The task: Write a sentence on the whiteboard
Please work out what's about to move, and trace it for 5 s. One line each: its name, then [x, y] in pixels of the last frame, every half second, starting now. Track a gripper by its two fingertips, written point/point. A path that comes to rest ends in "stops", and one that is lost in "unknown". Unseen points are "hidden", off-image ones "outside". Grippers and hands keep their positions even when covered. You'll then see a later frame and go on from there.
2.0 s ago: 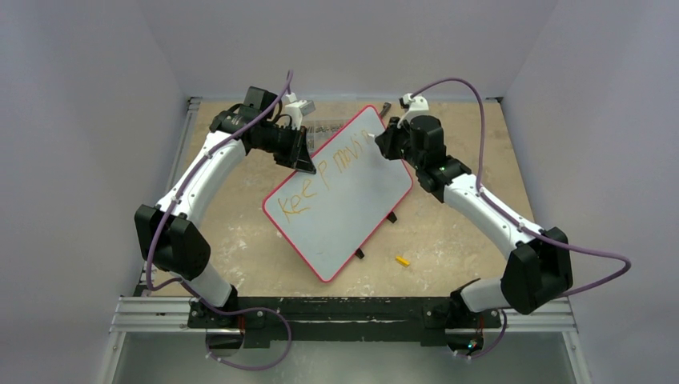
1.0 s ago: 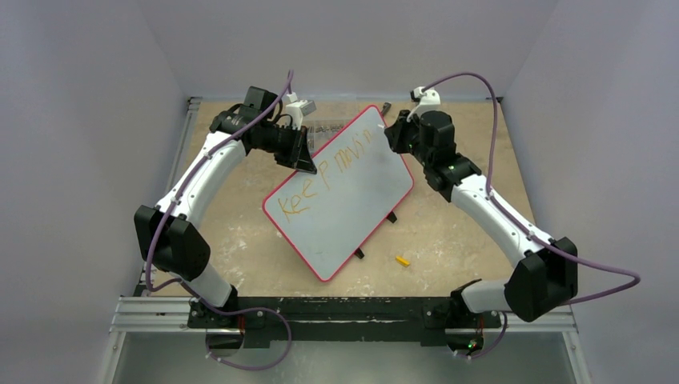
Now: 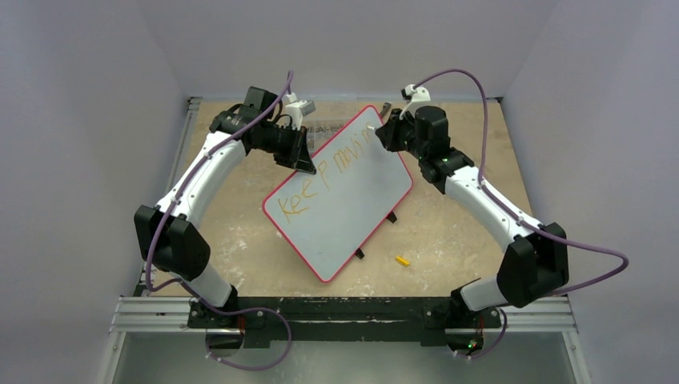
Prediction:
white marker pen: [378, 133] [381, 135] [381, 129] [383, 136] [385, 147] [386, 152] [387, 150] [393, 155] [394, 166] [389, 178] [380, 190]
robot's right gripper: [378, 131]/[378, 131] [382, 135]/[383, 134] [380, 125]/[381, 125] [380, 131]/[381, 131] [384, 145]/[385, 145] [386, 151]/[387, 151] [383, 149]/[384, 148] [397, 146]/[398, 146] [391, 166]/[391, 166] [386, 179]/[387, 179] [381, 187]/[382, 187]

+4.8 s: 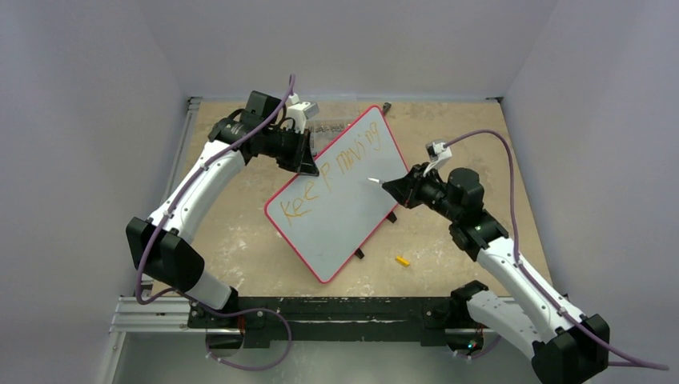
white marker pen: [386, 186] [368, 199] [351, 212] [356, 209] [369, 202] [359, 210] [349, 216] [344, 219] [343, 220] [350, 215] [348, 220]
robot's right gripper: [384, 184]/[385, 184] [364, 200]/[364, 199] [347, 216]/[347, 215] [350, 214]/[350, 213] [371, 199]/[372, 199] [358, 211]/[359, 211] [345, 215]/[346, 214] [342, 219]/[342, 218] [340, 220]/[340, 220] [349, 214]/[350, 213] [345, 222]/[346, 221]

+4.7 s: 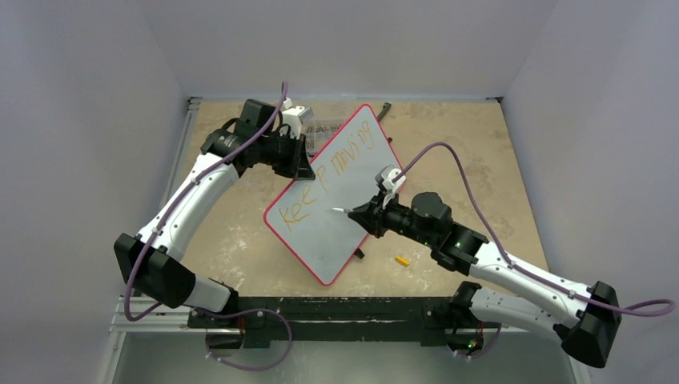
white marker pen: [351, 213] [345, 227] [342, 230] [340, 233] [338, 240] [340, 239] [341, 237] [341, 236] [338, 236] stops
robot's right gripper: [350, 213]/[350, 213] [343, 227]/[344, 226] [340, 231]/[340, 230] [338, 234]/[338, 233] [337, 240]/[338, 239] [338, 241]/[339, 240] [338, 241]/[338, 240] [340, 236]/[340, 235] [335, 235]/[335, 235] [333, 236]/[334, 235] [338, 240]/[339, 239]

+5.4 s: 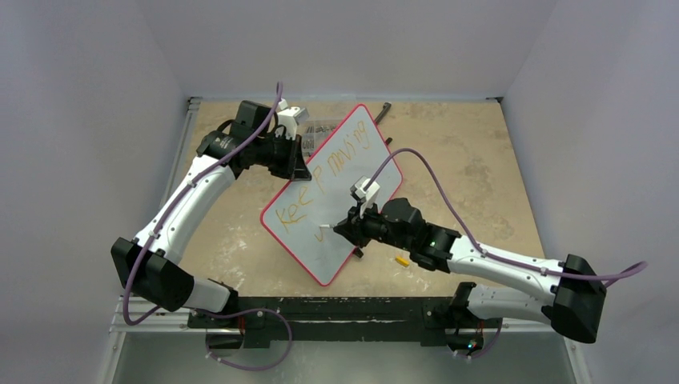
white marker pen: [337, 228] [335, 225] [346, 231] [339, 218] [337, 218] [344, 229] [347, 233] [340, 223] [336, 215] [342, 210] [342, 220]
robot's right gripper: [336, 227]/[336, 226] [334, 224]/[334, 223] [344, 230]/[345, 229] [337, 217]/[338, 216] [336, 217]/[337, 216] [346, 233]/[347, 233] [347, 230]/[348, 229] [335, 217]/[336, 217] [335, 212]/[336, 211] [340, 208]/[341, 208] [340, 219]/[341, 219]

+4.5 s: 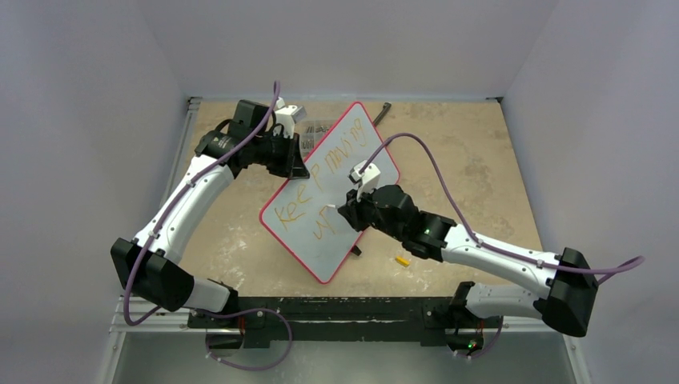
white marker pen: [342, 210] [342, 220] [347, 210] [360, 198] [363, 204] [355, 207] [353, 206] [354, 207] [356, 209] [355, 202] [353, 197]
robot's right gripper: [340, 208]/[341, 208] [340, 219]/[341, 219] [345, 209]/[346, 208] [362, 193]/[363, 193] [362, 203]/[362, 202] [353, 206]/[354, 206] [350, 204]/[351, 204] [351, 206]/[352, 205] [355, 208]/[356, 208] [353, 201]/[354, 201] [352, 195]/[353, 194]

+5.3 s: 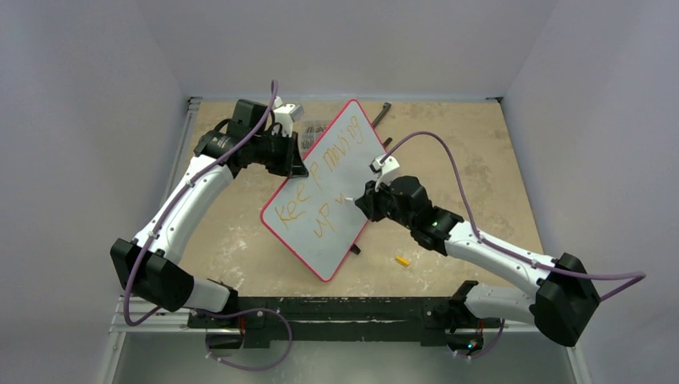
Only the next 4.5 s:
white marker pen: [359, 203] [356, 192] [357, 184] [362, 183] [365, 183] [363, 184] [362, 187] [364, 189] [362, 179] [365, 183]
robot's right gripper: [356, 201]/[357, 201] [356, 197]/[357, 196] [351, 179]/[352, 178] [368, 177]/[369, 177] [364, 181]/[365, 181] [361, 181]/[361, 181] [360, 190]/[361, 190] [362, 187]/[363, 187] [360, 177]/[360, 177] [363, 183]/[364, 182]

